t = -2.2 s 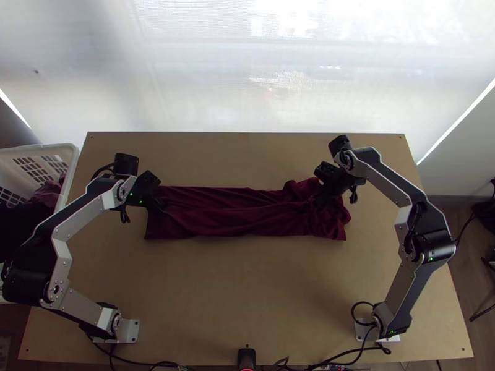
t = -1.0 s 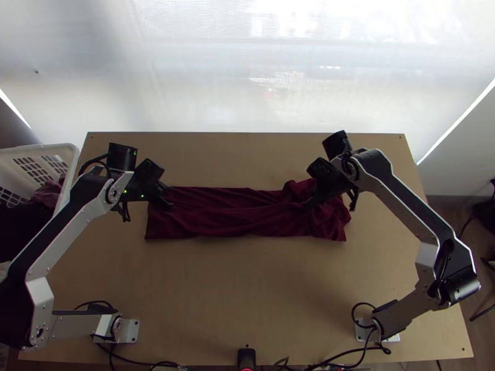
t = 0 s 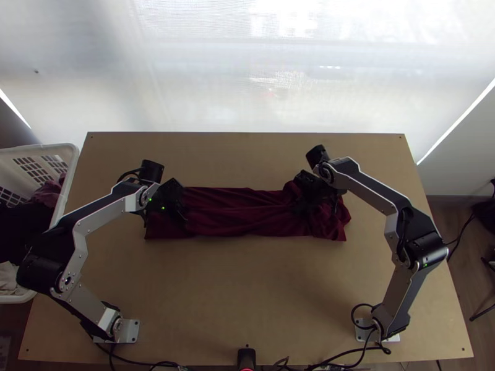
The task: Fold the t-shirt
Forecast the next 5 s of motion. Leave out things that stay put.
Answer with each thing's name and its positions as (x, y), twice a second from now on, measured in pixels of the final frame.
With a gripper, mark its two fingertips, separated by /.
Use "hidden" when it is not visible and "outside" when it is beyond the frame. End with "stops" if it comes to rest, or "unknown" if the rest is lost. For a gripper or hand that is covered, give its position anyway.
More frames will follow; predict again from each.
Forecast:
robot's left gripper: (187, 211)/(187, 211) (185, 217)/(185, 217) (181, 227)/(181, 227) (181, 232)/(181, 232) (181, 234)/(181, 234) (167, 210)/(170, 212) (146, 219)/(157, 224) (138, 225)/(152, 228) (147, 224)/(158, 224) (152, 222)/(163, 222) (158, 222)/(166, 221)
robot's right gripper: (296, 210)/(296, 210) (298, 215)/(298, 215) (302, 221)/(302, 221) (300, 227)/(300, 227) (300, 232)/(300, 232) (300, 226)/(300, 226) (300, 222)/(300, 222) (300, 220)/(300, 220) (298, 216)/(298, 216) (295, 214)/(295, 214) (294, 213)/(294, 213)

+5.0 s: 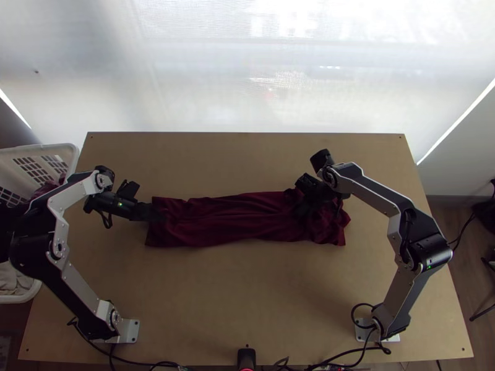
maroon t-shirt: (250, 218) (250, 218) (251, 217) (255, 216) (268, 216) (282, 216) (287, 216) (292, 216) (295, 215) stops
robot's left gripper: (158, 222)/(166, 221) (165, 219)/(165, 219) (167, 213)/(167, 213) (175, 206)/(175, 206) (205, 214)/(206, 214) (249, 213)/(249, 213) (274, 209)/(274, 209) (292, 215)/(292, 215) (309, 212)/(309, 212) (322, 215)/(322, 215) (326, 212)/(329, 222)
robot's right gripper: (294, 213)/(294, 213) (296, 211)/(296, 211) (296, 213)/(296, 213) (294, 213)/(294, 213) (294, 214)/(294, 214) (296, 217)/(296, 217) (308, 209)/(308, 209) (328, 202)/(328, 202) (337, 207)/(337, 207) (342, 210)/(342, 210) (344, 216)/(344, 216)

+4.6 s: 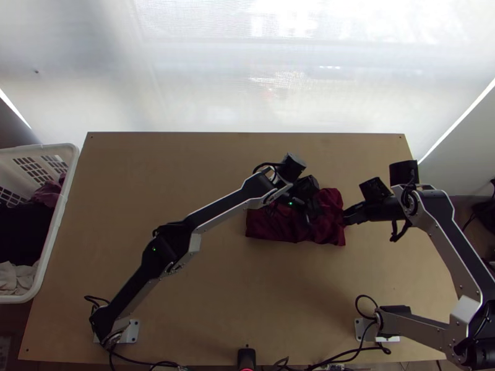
robot's left gripper: (324, 215)/(324, 215) (326, 209)/(329, 225) (328, 198)/(334, 222) (301, 182)/(310, 205) (266, 207)/(266, 208) (257, 228)/(257, 228) (260, 228)/(260, 228) (262, 229)/(262, 229) (261, 230)/(261, 230) (260, 229)/(260, 229) (258, 218)/(258, 218)
robot's right gripper: (343, 212)/(343, 212) (345, 216)/(345, 216) (347, 216)/(347, 216) (343, 217)/(343, 217) (317, 217)/(317, 217) (285, 217)/(285, 217) (286, 224)/(286, 224) (304, 222)/(304, 222) (319, 222)/(319, 222) (336, 226)/(336, 226) (326, 211)/(326, 211)

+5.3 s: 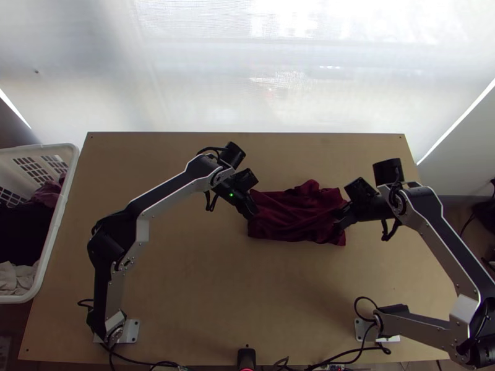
maroon t-shirt: (299, 215) (301, 216) (302, 216) (302, 216) (302, 216) (302, 215) (317, 206) (344, 193) (374, 184) (393, 180) (395, 180)
robot's left gripper: (258, 214)/(258, 214) (258, 216)/(258, 216) (257, 217)/(257, 217) (249, 209)/(249, 209) (241, 208)/(241, 208) (234, 204)/(234, 204) (226, 202)/(226, 202) (223, 200)/(223, 200) (216, 200)/(216, 200) (210, 201)/(210, 201) (209, 201)/(209, 201)
robot's right gripper: (328, 213)/(328, 213) (341, 240)/(341, 240) (357, 240)/(357, 240) (318, 222)/(318, 222) (290, 219)/(290, 219) (285, 220)/(285, 220) (305, 202)/(305, 202) (337, 188)/(337, 188) (372, 177)/(372, 177) (394, 175)/(394, 175) (388, 169)/(388, 169)

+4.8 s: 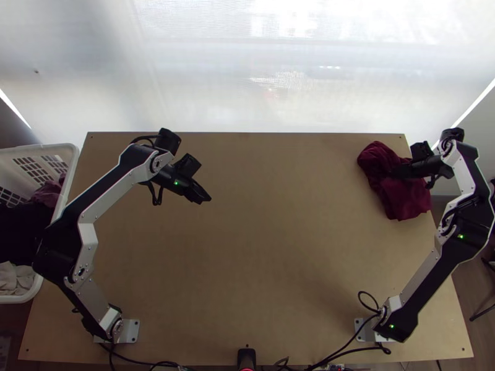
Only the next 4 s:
robot's left gripper: (210, 201)/(210, 201) (207, 199)/(207, 199) (188, 192)/(188, 192) (160, 199)/(160, 199) (136, 214)/(137, 215) (115, 217)/(141, 226) (123, 225)/(150, 238) (128, 230)/(153, 245) (128, 231)/(154, 245)
robot's right gripper: (393, 174)/(393, 174) (374, 166)/(374, 166) (362, 181)/(362, 181) (373, 200)/(373, 200) (375, 213)/(376, 213) (361, 223)/(373, 219) (340, 240)/(369, 224) (338, 245)/(364, 228) (339, 245)/(366, 228)

